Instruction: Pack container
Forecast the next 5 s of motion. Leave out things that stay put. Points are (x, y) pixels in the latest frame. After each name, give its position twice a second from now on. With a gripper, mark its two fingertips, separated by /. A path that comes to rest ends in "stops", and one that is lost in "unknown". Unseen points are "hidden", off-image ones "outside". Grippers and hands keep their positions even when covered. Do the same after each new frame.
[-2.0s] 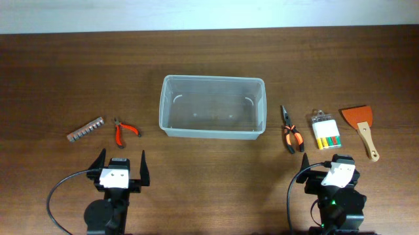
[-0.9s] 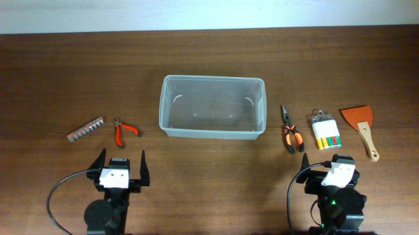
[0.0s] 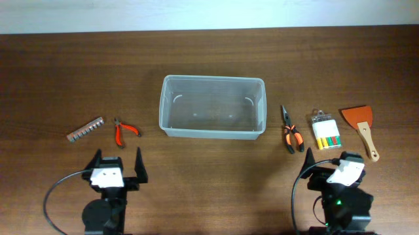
robot's left gripper: (101, 150)/(138, 149) (83, 123)/(122, 118) (97, 109)/(131, 109) (103, 116)/(135, 117) stops
robot's right gripper: (309, 149)/(344, 154) (313, 115)/(350, 120) (332, 91)/(371, 94) (353, 118)/(387, 124) (367, 119)/(395, 125) (362, 122)/(393, 124) (351, 135)/(373, 136) (351, 134)/(372, 135) stops

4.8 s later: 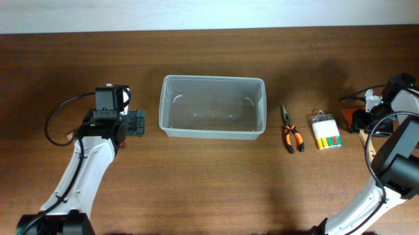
orange scraper with wooden handle: (361, 127) (363, 127) (364, 127) (365, 127) (366, 126) (365, 124) (364, 122) (364, 122) (361, 125) (348, 91) (238, 66)
robot's right gripper: (351, 132)/(368, 134) (352, 132)/(370, 134) (360, 135)/(372, 136) (360, 133)/(374, 135) (362, 130)/(373, 132) (359, 128)/(372, 129) (358, 125)/(368, 127) (359, 126)/(367, 127) (355, 129)/(362, 131) (346, 93)/(353, 94) (235, 72)/(240, 68)

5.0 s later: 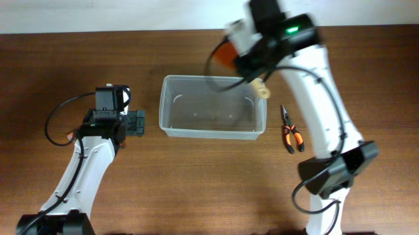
orange scraper with wooden handle: (238, 66) (211, 97) (217, 102) (223, 107) stops
clear pack of coloured screwdrivers: hidden (325, 131) hidden hidden (325, 131) (325, 131) (325, 131) (325, 131) (305, 110) (280, 84) (250, 81)
robot's right gripper: (235, 72)/(240, 68) (213, 98)/(214, 93) (219, 109)/(225, 84) (246, 86)/(270, 65) (327, 73)/(360, 73) (319, 116)/(348, 118) (314, 135)/(342, 134) (312, 137)/(338, 137) (317, 137)/(333, 138) (311, 80)/(328, 79) (227, 95)/(238, 82)

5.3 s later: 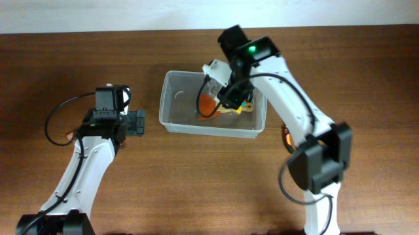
clear pack of coloured screwdrivers: (229, 99) (233, 111) (232, 120) stops
orange and black long-nose pliers: (291, 131) (291, 131) (291, 131) (291, 131) (291, 131) (292, 131) (292, 131) (293, 130) (295, 125) (280, 88) (250, 69)
robot's right gripper: (226, 106)/(234, 94) (231, 120)/(239, 105) (245, 84)/(266, 67) (303, 89)/(327, 90) (290, 127)/(310, 129) (296, 141)/(313, 142) (300, 143)/(310, 144) (298, 140)/(304, 140) (301, 140)/(301, 140) (303, 92)/(303, 92) (219, 87)/(219, 87)

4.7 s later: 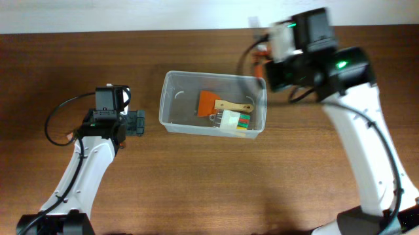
orange and black long-nose pliers: (263, 55) (239, 80) (214, 105) (199, 120) stops
robot's left gripper: (103, 117)/(135, 117) (103, 117)/(135, 117) (103, 117)/(135, 117) (103, 116)/(135, 117) (121, 123)/(151, 125) (124, 144)/(150, 134) (109, 135)/(134, 119) (116, 130)/(135, 116) (122, 137)/(138, 124) (126, 139)/(137, 129) (129, 134)/(133, 130)
robot's right gripper: (264, 71)/(264, 71) (210, 97)/(211, 97) (208, 118)/(212, 98) (251, 52)/(283, 32) (361, 55)/(400, 65) (354, 79)/(388, 92) stops

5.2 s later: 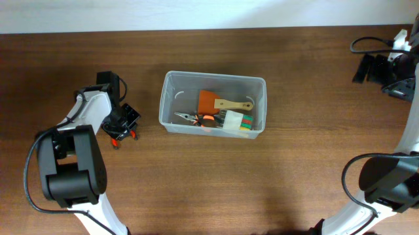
small red-handled cutters: (122, 133) (115, 106) hidden (198, 102) (196, 104) stops
robot's left gripper: (131, 132)/(131, 131) (126, 104)/(127, 103) (174, 66)/(175, 67) (197, 106)/(198, 107) (179, 91)/(188, 111) (99, 71)/(130, 91) (69, 117)/(96, 126) (68, 107)/(89, 127) (75, 120)/(92, 139) (79, 129)/(90, 140) (84, 135)/(85, 136)

